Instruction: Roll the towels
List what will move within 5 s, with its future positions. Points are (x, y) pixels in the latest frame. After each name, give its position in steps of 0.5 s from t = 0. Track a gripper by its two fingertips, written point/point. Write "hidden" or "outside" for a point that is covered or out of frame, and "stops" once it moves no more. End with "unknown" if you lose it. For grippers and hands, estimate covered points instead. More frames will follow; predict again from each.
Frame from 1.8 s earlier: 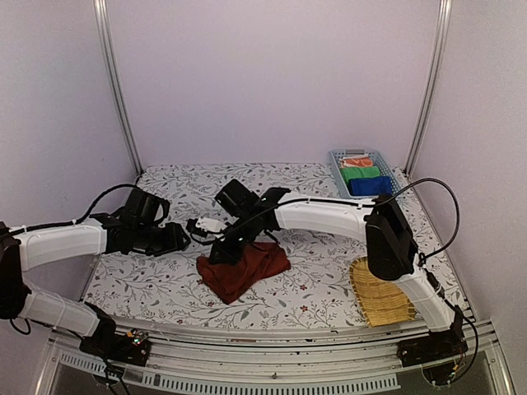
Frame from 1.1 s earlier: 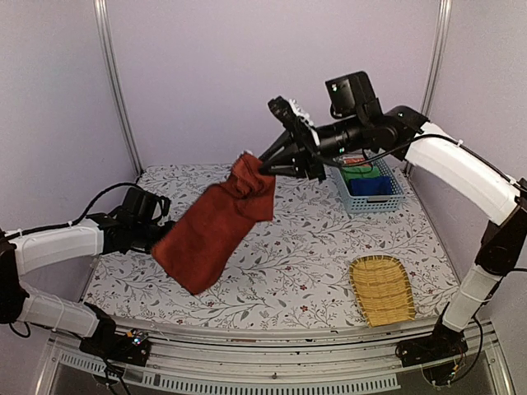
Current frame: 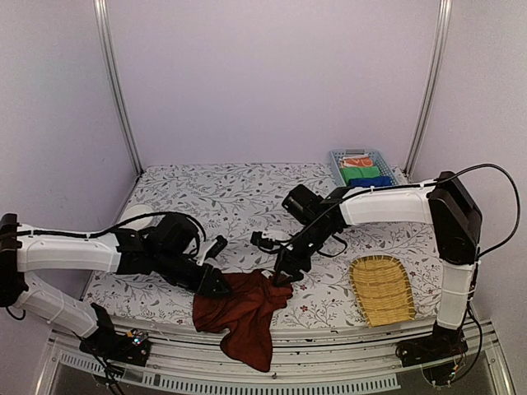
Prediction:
dark red towel: (242, 311) (243, 310) (244, 309) (244, 309) (247, 298) (261, 252) (279, 263) (288, 266) (289, 258) (276, 211) (265, 194)
robot's left gripper: (222, 291)/(233, 294) (225, 294)/(236, 296) (225, 293)/(236, 296) (225, 293)/(236, 296) (217, 288)/(231, 291) (216, 265)/(231, 269) (233, 291)/(246, 298) (237, 326)/(253, 336) (220, 292)/(220, 292) (200, 234)/(200, 234) (142, 163)/(142, 163)
robot's right gripper: (275, 284)/(277, 270) (277, 277)/(282, 264) (285, 259)/(291, 247) (277, 276)/(282, 264) (280, 261)/(280, 260) (277, 132)/(278, 131) (308, 162)/(308, 161) (327, 165)/(327, 165) (339, 157)/(340, 157) (355, 133)/(356, 132) (382, 125)/(383, 124)

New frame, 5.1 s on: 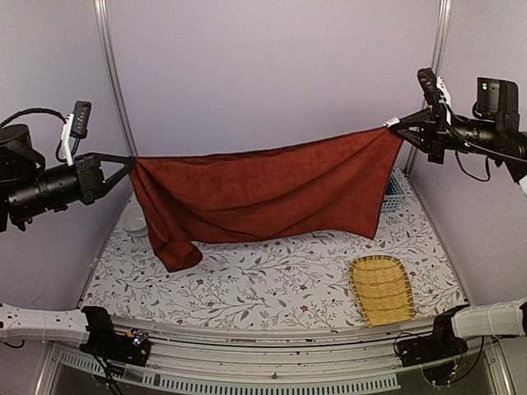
dark red towel: (265, 195) (264, 230) (258, 239) (264, 237) (265, 237) (265, 237) (265, 237) (267, 242) (276, 259) stops
robot's left gripper: (138, 164)/(138, 164) (180, 209)/(180, 209) (176, 203)/(188, 203) (169, 225)/(181, 225) (177, 279)/(193, 278) (176, 270)/(191, 271) (180, 272)/(193, 274) (199, 287)/(199, 287) (186, 305)/(198, 306) (198, 274)/(214, 279) (199, 280)/(213, 292)
robot's right gripper: (390, 128)/(391, 127) (358, 175)/(358, 175) (329, 171)/(338, 166) (340, 202)/(345, 196) (339, 230)/(342, 225) (340, 234)/(344, 229) (341, 237)/(344, 232) (345, 241)/(348, 237) (373, 250)/(375, 247) (376, 236)/(381, 230) (375, 236)/(379, 230)

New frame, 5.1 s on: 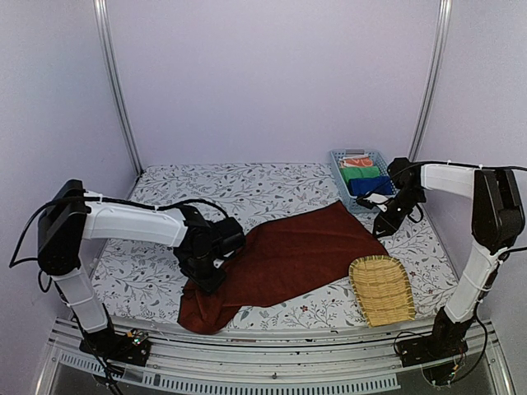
dark red towel: (278, 263) (278, 263) (278, 263) (278, 263) (278, 263) (273, 263) (273, 263) (273, 263) (266, 264) (259, 262) (255, 261)
robot's left gripper: (198, 279)/(213, 291) (193, 267)/(205, 278) (204, 276)/(213, 284) (201, 278)/(205, 280) (203, 280)/(203, 280) (163, 253)/(175, 256) (161, 269)/(176, 268) (174, 262)/(177, 262) (159, 256)/(159, 256) (149, 250)/(149, 250) (147, 244)/(147, 244)
robot's right gripper: (375, 236)/(379, 230) (374, 236)/(378, 230) (373, 236)/(377, 231) (373, 237)/(377, 232) (373, 238)/(377, 233) (370, 237)/(374, 232) (356, 209)/(360, 204) (339, 189)/(345, 184) (334, 205)/(341, 199) (332, 208)/(340, 201) (328, 203)/(336, 198)

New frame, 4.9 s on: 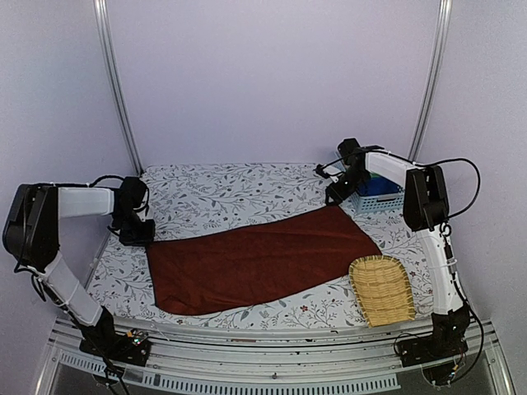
dark red towel: (255, 261) (255, 261) (255, 261) (255, 250) (256, 225) (258, 243) (260, 261) (254, 251) (250, 246) stops
robot's left gripper: (147, 245)/(147, 245) (147, 244)/(147, 244) (147, 244)/(147, 244) (142, 235)/(142, 235) (122, 200)/(122, 200) (97, 190)/(97, 190) (134, 239)/(134, 239) (134, 233)/(146, 229) (133, 233)/(147, 229) (123, 244)/(138, 241) (124, 240)/(135, 237)
robot's right gripper: (328, 204)/(336, 198) (329, 203)/(335, 198) (331, 205)/(335, 202) (335, 199)/(335, 199) (360, 138)/(361, 137) (381, 151)/(381, 150) (354, 168)/(354, 167) (334, 169)/(341, 165) (350, 195)/(357, 190) (349, 215)/(354, 211) (353, 229)/(358, 224)

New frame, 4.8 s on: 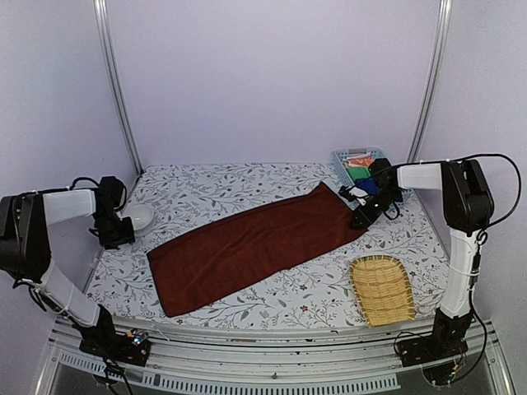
blue plastic basket of rolled towels: (369, 177) (369, 177) (369, 177) (369, 177) (369, 178) (371, 180) (373, 181) (366, 183) (371, 183) (377, 184) (380, 185)
robot's left gripper: (118, 247)/(132, 243) (163, 218)/(170, 216) (182, 288)/(184, 288) (181, 310)/(182, 310) (176, 315)/(177, 315) (172, 269)/(185, 268) (174, 250)/(187, 249) (175, 252)/(189, 252) (174, 255)/(188, 255) stops
robot's right gripper: (352, 227)/(357, 222) (356, 232)/(360, 227) (359, 218)/(363, 214) (363, 237)/(367, 233) (370, 247)/(373, 242) (357, 185)/(363, 177) (338, 181)/(345, 173) (329, 182)/(337, 172) (355, 183)/(365, 175) (333, 174)/(342, 165) (331, 188)/(338, 180)

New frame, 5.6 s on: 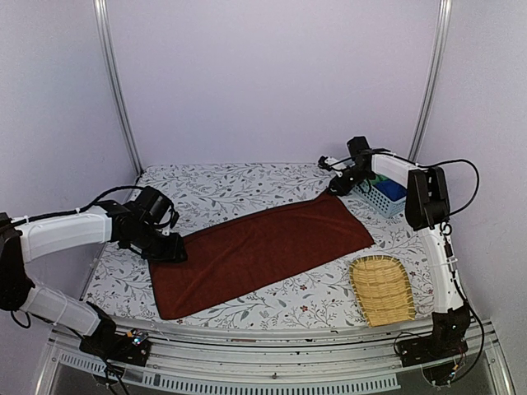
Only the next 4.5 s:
robot's left gripper: (173, 258)/(187, 258) (175, 251)/(189, 252) (177, 249)/(191, 250) (175, 248)/(190, 251) (162, 247)/(176, 255) (156, 244)/(168, 252) (153, 239)/(164, 247) (151, 248)/(165, 253) (149, 258)/(159, 253) (159, 250)/(167, 243)

